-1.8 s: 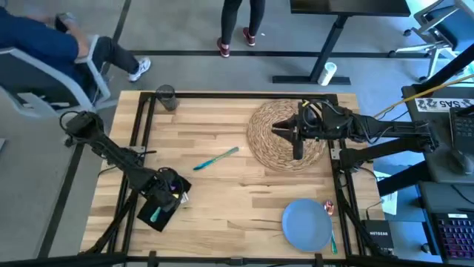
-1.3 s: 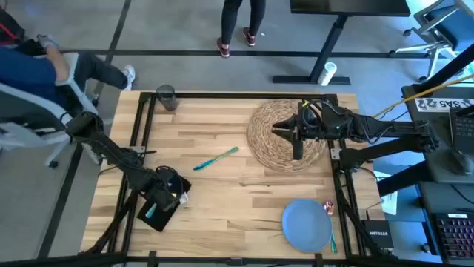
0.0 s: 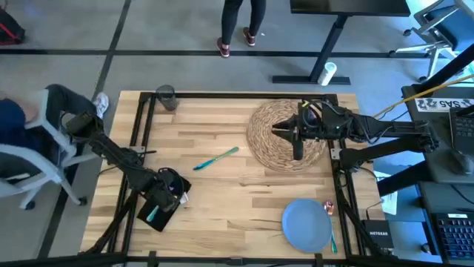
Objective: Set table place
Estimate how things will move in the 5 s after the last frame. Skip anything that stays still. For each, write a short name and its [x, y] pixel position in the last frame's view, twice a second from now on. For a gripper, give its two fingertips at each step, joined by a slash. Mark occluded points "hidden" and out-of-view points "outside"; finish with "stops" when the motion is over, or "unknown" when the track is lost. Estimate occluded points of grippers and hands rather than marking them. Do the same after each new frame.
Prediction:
iridescent table knife: [216, 159] [216, 159] [216, 159] [216, 159] [216, 159] [216, 159] [216, 159] [216, 159] [216, 159] [216, 159] [224, 168]
left gripper: [174, 200]/[161, 208] [174, 200]/[161, 208] [175, 200]/[162, 209] [175, 200]/[162, 209] [176, 200]/[163, 209] [183, 195]/[171, 205] [190, 190]/[178, 202] [202, 170]/[194, 182] [210, 161]/[202, 171] [212, 168]/[205, 177] [223, 175]/[219, 185]
right gripper: [273, 125]/[272, 131] [273, 125]/[272, 131] [273, 125]/[272, 132] [273, 125]/[272, 132] [273, 125]/[272, 132] [273, 125]/[272, 131] [273, 124]/[272, 131] [276, 127]/[275, 131] [279, 131]/[278, 133] stops

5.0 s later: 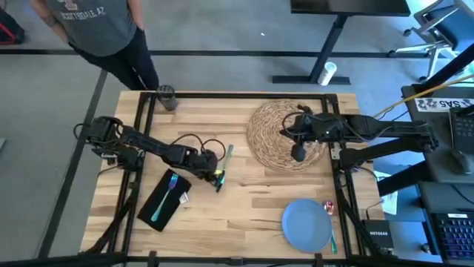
left gripper: [223, 175]/[219, 185] [225, 176]/[221, 186] [227, 177]/[223, 187] [228, 177]/[225, 187] [228, 176]/[226, 185] [229, 175]/[226, 184] [229, 174]/[226, 181] stops
right gripper: [281, 131]/[280, 133] [277, 134]/[277, 136] [274, 137]/[274, 139] [271, 139]/[271, 141] [271, 139]/[271, 141] [271, 139]/[271, 141] [271, 139]/[271, 141] [271, 139]/[271, 141] [271, 139]/[271, 141] [270, 146]/[271, 149] [262, 157]/[264, 160]

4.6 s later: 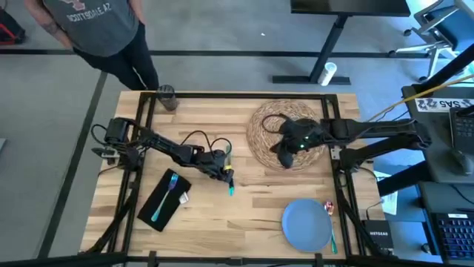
right gripper: [270, 148]/[271, 151] [260, 160]/[262, 162] [250, 171]/[252, 174] [242, 179]/[245, 182] [238, 181]/[241, 184] [237, 179]/[240, 182] [236, 176]/[238, 178] [235, 173]/[238, 175] [237, 176]/[241, 181] stops

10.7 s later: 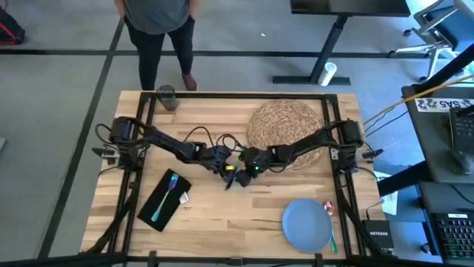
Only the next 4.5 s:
iridescent table knife: [234, 168] [228, 167] [223, 165] [223, 165] [223, 166] [227, 167] [231, 169] stops
left gripper: [234, 173]/[230, 178] [229, 170]/[225, 175] [225, 167]/[220, 172] [224, 167]/[220, 172] [225, 170]/[220, 174] [229, 172]/[225, 177] [234, 174]/[230, 179] stops

